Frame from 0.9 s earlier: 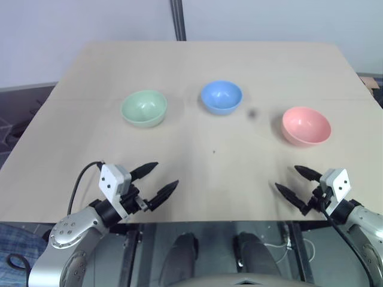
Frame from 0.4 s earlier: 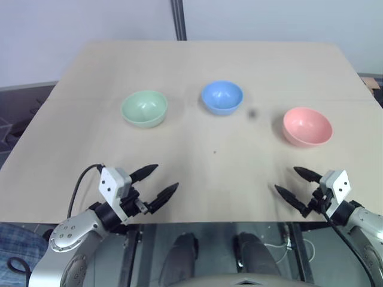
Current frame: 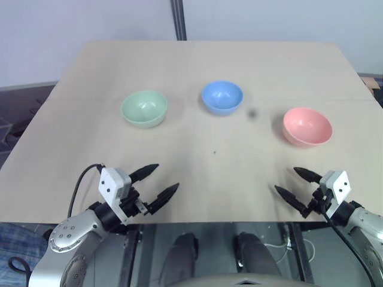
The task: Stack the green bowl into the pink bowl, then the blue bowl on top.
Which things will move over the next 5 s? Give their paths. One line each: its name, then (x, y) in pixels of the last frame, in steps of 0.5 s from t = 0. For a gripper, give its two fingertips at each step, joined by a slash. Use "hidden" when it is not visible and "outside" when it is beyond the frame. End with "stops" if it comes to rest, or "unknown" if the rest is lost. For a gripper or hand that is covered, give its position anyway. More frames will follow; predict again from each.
pink bowl: (307, 127) (307, 127) (307, 127) (301, 128) (260, 132) (226, 142) (220, 147) stops
left gripper: (159, 164)/(180, 183) (169, 141)/(187, 163) (177, 134)/(193, 159) (178, 136)/(194, 160) (167, 145)/(183, 168) (154, 151)/(171, 174) (149, 146)/(167, 168) (147, 133)/(164, 155) (145, 121)/(162, 142) (147, 118)/(161, 139) (151, 124)/(154, 127)
right gripper: (293, 167)/(274, 185) (299, 139)/(278, 160) (303, 136)/(285, 149) (294, 138)/(282, 146) (255, 146)/(247, 154) (223, 150)/(219, 169) (225, 136)/(221, 162) (245, 116)/(236, 142) (264, 96)/(251, 122) (273, 83)/(258, 109) (274, 83)/(258, 109)

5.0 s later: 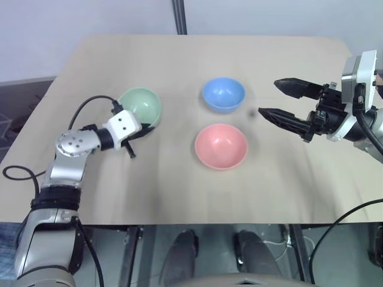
pink bowl: (220, 147) (220, 147) (220, 147) (220, 147) (216, 147) (214, 147) stops
green bowl: (139, 108) (184, 88) (209, 113) (218, 138) (216, 143) (214, 143) (214, 143) (211, 144) (209, 146) (210, 145) (212, 144)
blue bowl: (223, 95) (223, 95) (223, 95) (223, 95) (219, 95) (216, 94) (216, 94) (217, 93) (216, 68) (208, 107) (211, 135)
left gripper: (151, 124)/(154, 127) (186, 112)/(189, 117) (205, 135)/(203, 143) (215, 117)/(207, 149) (173, 96)/(177, 123) (130, 91)/(145, 110) (120, 100)/(136, 118) (120, 107)/(137, 126) (125, 108)/(141, 128) (145, 103)/(156, 125) (153, 101)/(163, 123)
right gripper: (274, 83)/(258, 109) (274, 83)/(258, 110) (271, 85)/(256, 111) (269, 87)/(254, 113) (258, 80)/(242, 103) (232, 82)/(219, 102) (213, 98)/(201, 112) (208, 103)/(201, 110) (205, 85)/(199, 91) (200, 122)/(197, 133) (209, 123)/(206, 138)

